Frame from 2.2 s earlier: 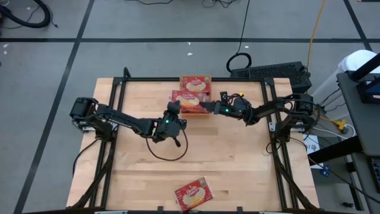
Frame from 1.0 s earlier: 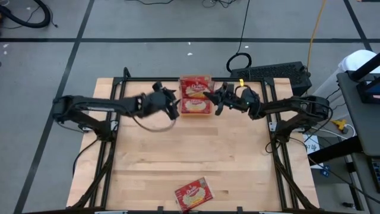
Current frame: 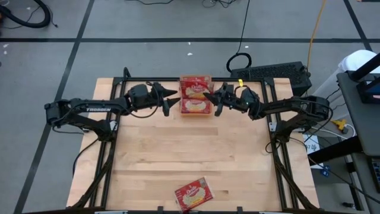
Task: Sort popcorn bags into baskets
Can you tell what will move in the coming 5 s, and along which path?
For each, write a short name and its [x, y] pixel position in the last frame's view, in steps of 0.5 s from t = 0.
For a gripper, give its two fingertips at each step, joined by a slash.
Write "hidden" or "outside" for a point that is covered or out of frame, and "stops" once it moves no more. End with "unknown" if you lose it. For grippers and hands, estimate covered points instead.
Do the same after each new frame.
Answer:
red popcorn bag: [197, 90] [196, 84] [195, 79] [195, 81] stops
red popcorn bag: [194, 194] [194, 194] [194, 194] [194, 194] [194, 194] [194, 194] [194, 194] [194, 194] [194, 194] [194, 194] [193, 186]
robot's left gripper: [177, 92]/[180, 98] [181, 113]/[182, 119] [182, 128]/[181, 134] [181, 130]/[181, 137] [181, 129]/[181, 136] [181, 129]/[181, 135] [182, 124]/[182, 131] [180, 129]/[180, 135] [178, 155]/[177, 165] [177, 183]/[175, 192] [179, 186]/[179, 194]
robot's right gripper: [204, 92]/[204, 92] [204, 77]/[205, 77] [199, 80]/[199, 80] [198, 82]/[200, 82] [202, 79]/[208, 76] [205, 80]/[207, 78] [206, 82]/[207, 82] [200, 80]/[200, 79] [198, 101]/[198, 101] [204, 114]/[204, 114] [203, 122]/[203, 121]

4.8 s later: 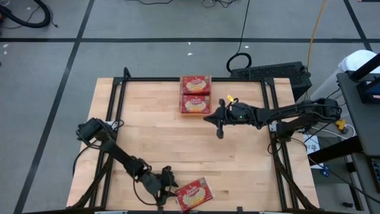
red popcorn bag: [194, 194] [193, 174] [192, 153] [192, 136] [193, 122] [194, 107] [195, 103] stops
robot's left gripper: [178, 187]/[177, 196] [180, 188]/[180, 189] [182, 156]/[182, 156] [179, 116]/[179, 116] [177, 90]/[177, 90] [182, 92]/[182, 92] [183, 95]/[183, 96] [182, 86]/[183, 91] [173, 97]/[174, 100] [160, 114]/[161, 115] [158, 119]/[158, 119]
robot's right gripper: [203, 118]/[203, 118] [203, 127]/[203, 126] [210, 120]/[210, 120] [220, 123]/[220, 123] [224, 124]/[224, 124] [225, 125]/[225, 124] [225, 125]/[225, 125] [225, 125]/[225, 125] [225, 122]/[225, 121] [228, 120]/[228, 120] [230, 120]/[230, 120]

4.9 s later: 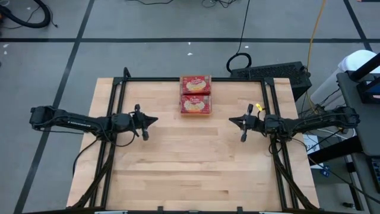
robot's left gripper: [158, 118]/[158, 119] [157, 119]/[157, 119] [157, 119]/[157, 119] [155, 118]/[155, 118] [151, 117]/[151, 117] [151, 118]/[151, 118] [149, 120]/[149, 120] [149, 127]/[149, 127] [148, 130]/[148, 131] stops
robot's right gripper: [229, 120]/[229, 120] [232, 118]/[232, 118] [233, 120]/[233, 120] [236, 119]/[236, 119] [239, 117]/[239, 117] [239, 117]/[239, 117] [239, 117]/[239, 117] [239, 117]/[239, 117] [239, 117]/[239, 117] [239, 117]/[239, 117] [237, 126]/[237, 126]

